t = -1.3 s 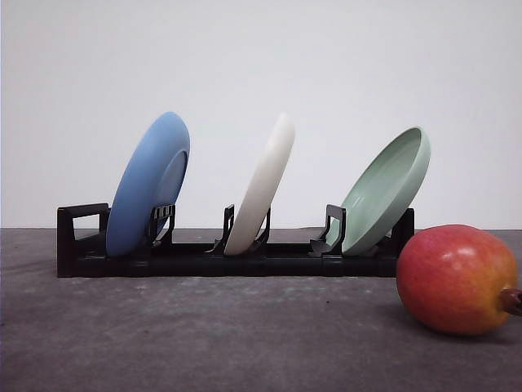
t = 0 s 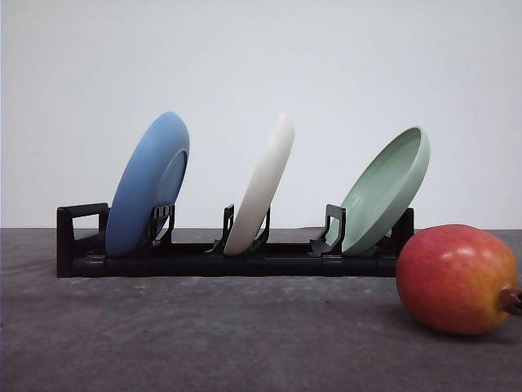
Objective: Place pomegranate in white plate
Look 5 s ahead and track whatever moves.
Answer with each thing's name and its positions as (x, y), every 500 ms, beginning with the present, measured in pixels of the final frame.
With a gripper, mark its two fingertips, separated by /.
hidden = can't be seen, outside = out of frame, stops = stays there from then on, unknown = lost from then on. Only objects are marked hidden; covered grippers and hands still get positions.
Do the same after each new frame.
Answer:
white plate: (261, 185) (261, 185) (261, 185) (261, 185) (261, 185) (261, 185) (261, 183) (263, 164) (263, 105) (248, 73) (206, 102)
robot's left gripper: outside (20, 69)/(48, 53) (99, 39)/(121, 18) (221, 78)/(247, 69) (278, 149)/(307, 144) (297, 160)/(301, 159) (299, 163)/(299, 163) (300, 124)/(300, 124) (300, 9)/(300, 9) outside (214, 74)/(214, 74)
robot's right gripper: outside (487, 45)/(520, 63) stops

